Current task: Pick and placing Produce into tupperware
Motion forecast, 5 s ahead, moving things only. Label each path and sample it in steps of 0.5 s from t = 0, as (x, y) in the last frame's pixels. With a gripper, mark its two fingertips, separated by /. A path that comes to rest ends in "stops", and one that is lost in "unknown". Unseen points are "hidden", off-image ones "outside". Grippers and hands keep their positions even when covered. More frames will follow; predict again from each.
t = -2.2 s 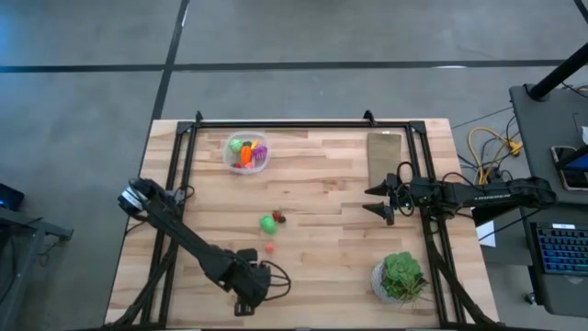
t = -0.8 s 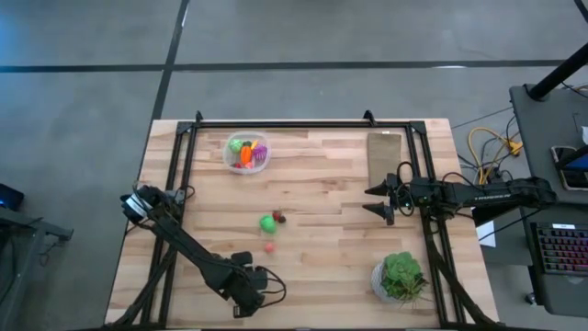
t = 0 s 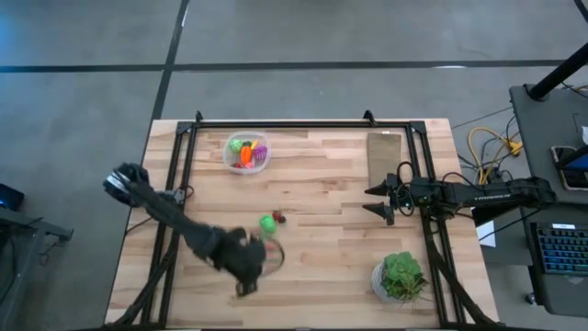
robot's left gripper: (253, 264)/(254, 270) (244, 173)/(248, 175) (236, 159)/(240, 159) (235, 158)/(243, 160) (256, 175)/(261, 187) (263, 229)/(262, 246) (273, 240)/(272, 256) (269, 243)/(268, 258) (270, 242)/(270, 251) (270, 240)/(270, 248) (263, 215)/(265, 220)

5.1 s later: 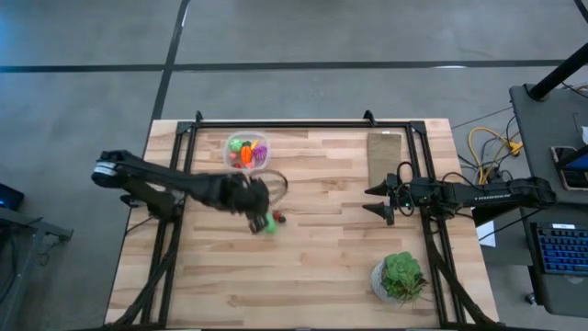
robot's left gripper: (260, 201)/(262, 206) (236, 149)/(240, 151) (237, 150)/(241, 151) (240, 150)/(247, 153) (241, 142)/(251, 145) (264, 174)/(266, 186) (269, 207)/(267, 220) (269, 214)/(268, 227) (272, 211)/(273, 224) (277, 210)/(278, 223) (280, 203)/(282, 220)

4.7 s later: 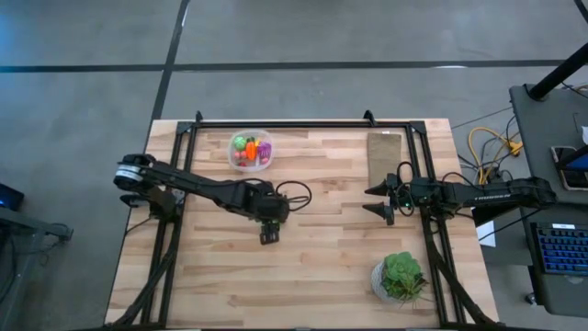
green toy pepper: (267, 223) (268, 224) (269, 225) (270, 225) (271, 224) (275, 222) (276, 222) (276, 220) hidden (247, 143) (252, 153)
robot's left gripper: (277, 210)/(279, 223) (277, 212)/(277, 231) (272, 214)/(270, 232) (268, 215)/(268, 232) (268, 214)/(269, 230) (270, 211)/(271, 228) (273, 211)/(274, 227) (274, 212)/(275, 224) (276, 199)/(278, 210) (240, 141)/(247, 148) (247, 145)/(254, 152)

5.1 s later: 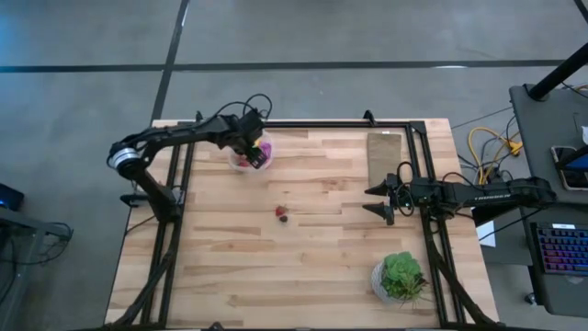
robot's left gripper: (249, 149)/(256, 155) (247, 152)/(254, 160) (246, 147)/(255, 158) (250, 139)/(259, 150) (266, 165)/(267, 182) (278, 191)/(276, 208) (280, 198)/(278, 215) (273, 199)/(280, 212) (272, 201)/(283, 211) stops

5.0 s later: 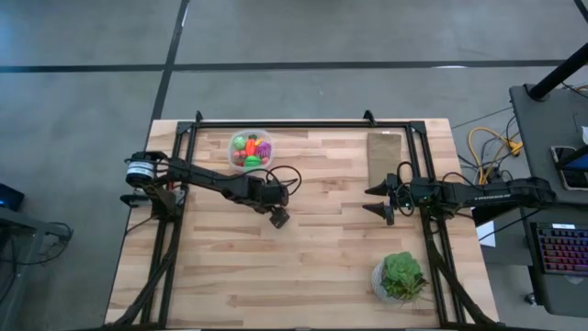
robot's left gripper: (271, 203)/(281, 214) (274, 205)/(284, 216) (275, 206)/(282, 216) (280, 207)/(284, 212) (277, 181)/(282, 186) (244, 147)/(252, 150) (265, 156)/(273, 165) (271, 198)/(276, 211) (281, 212)/(289, 223) (278, 212)/(286, 224) (283, 210)/(290, 223)

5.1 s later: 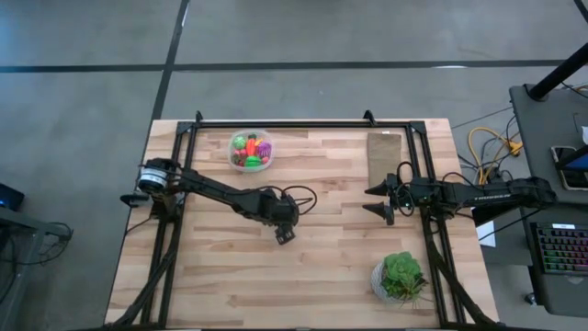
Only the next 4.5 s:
robot's left gripper: (282, 212)/(289, 225) (282, 216)/(287, 226) (282, 216)/(287, 225) (283, 219)/(285, 222) (286, 203)/(289, 206) (257, 149)/(260, 150) (251, 149)/(258, 151) (274, 139)/(282, 145) (261, 143)/(265, 150) (263, 169)/(259, 181)

